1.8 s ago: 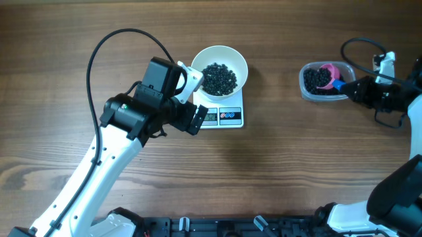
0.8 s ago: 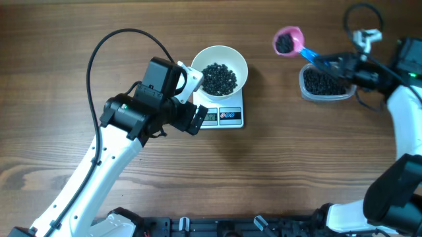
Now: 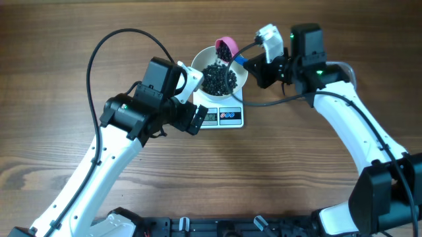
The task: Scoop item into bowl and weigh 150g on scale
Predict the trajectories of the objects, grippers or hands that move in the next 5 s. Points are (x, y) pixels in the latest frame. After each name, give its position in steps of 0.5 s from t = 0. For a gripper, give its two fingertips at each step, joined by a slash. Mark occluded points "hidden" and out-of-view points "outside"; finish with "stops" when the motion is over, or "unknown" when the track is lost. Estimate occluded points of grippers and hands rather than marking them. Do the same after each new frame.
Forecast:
pink scoop with blue handle: (229, 51) (225, 54) (225, 52) (272, 46) (340, 53) (334, 65) (327, 76) (325, 83) stops
right gripper: (243, 65)/(245, 62) (238, 66)/(240, 63) (238, 66)/(240, 63) (281, 61)/(283, 58) (342, 67)/(345, 65) (335, 78)/(338, 76) (328, 89)/(331, 86) (330, 93)/(332, 90) (327, 93)/(330, 89) (332, 92)/(335, 88) (334, 91)/(337, 87)

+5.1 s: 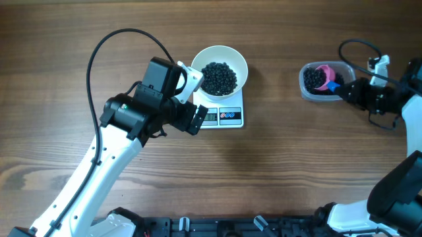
pink scoop with blue handle: (327, 80) (331, 68) (303, 54) (256, 42) (232, 51) (230, 48) (231, 48) (228, 57) (228, 50) (229, 53) (236, 44)
right gripper: (334, 91)/(337, 87) (343, 83)/(345, 79) (320, 71)/(323, 67) (279, 59)/(282, 55) (250, 66)/(252, 62) (246, 64)/(248, 61) (246, 65)/(248, 62) (243, 72)/(245, 69) (242, 66)/(244, 64) (243, 68)/(245, 66) (250, 62)/(252, 59)

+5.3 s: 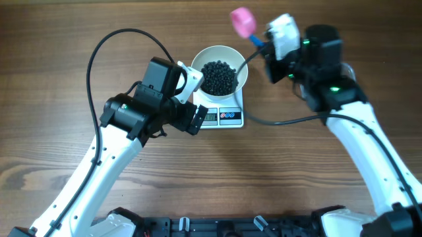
pink scoop with blue handle: (246, 25) (330, 54) (335, 69) (331, 78) (327, 80) (327, 81) (327, 83) (325, 82) (327, 79) (330, 67) (319, 55)
right gripper: (260, 47)/(263, 45) (334, 69)/(337, 67) (334, 83)/(336, 81) (328, 91)/(331, 89) (327, 94)/(329, 92) (329, 95)/(332, 92) (331, 95)/(334, 92) (331, 94)/(334, 90) (335, 92)/(338, 88) (342, 83)/(344, 79) (333, 73)/(336, 69)

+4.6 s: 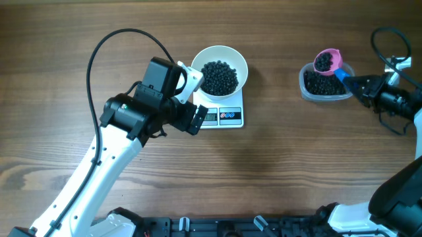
pink scoop with blue handle: (331, 65) (316, 53) (257, 46) (237, 47) (228, 50) (225, 51) (226, 50) (228, 49) (228, 49) (228, 49) (234, 44)
right gripper: (343, 81)/(345, 77) (331, 71)/(334, 67) (274, 62)/(277, 58) (254, 63)/(257, 59) (243, 67)/(245, 63) (239, 68)/(241, 65) (240, 66)/(242, 64) (241, 65)/(243, 63) (241, 65)/(243, 63) (241, 65)/(243, 63) (247, 61)/(249, 58)

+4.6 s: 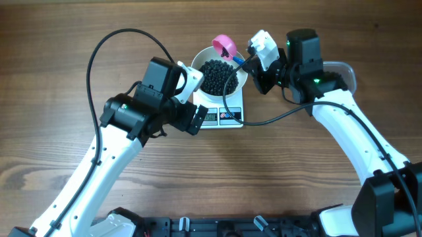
pink scoop with blue handle: (228, 49) (236, 43) (244, 36) (253, 30) (311, 21) (328, 57) (335, 74) (334, 79) (334, 85) stops
right gripper: (241, 65)/(243, 63) (248, 59)/(251, 57) (255, 54)/(258, 51) (262, 48)/(266, 45) (321, 42)/(325, 38) (337, 72)/(340, 68) (344, 88)/(348, 81) (346, 94)/(353, 82) (348, 101)/(357, 83) (342, 134)/(347, 109) (337, 159)/(340, 129)

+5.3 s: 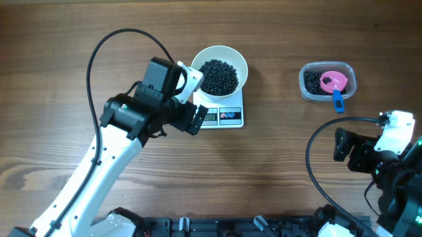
right gripper: (337, 159)/(340, 129) (330, 120)/(362, 116) (321, 113)/(365, 109) (315, 116)/(361, 110) (310, 119)/(354, 113) (305, 121)/(346, 115) stops

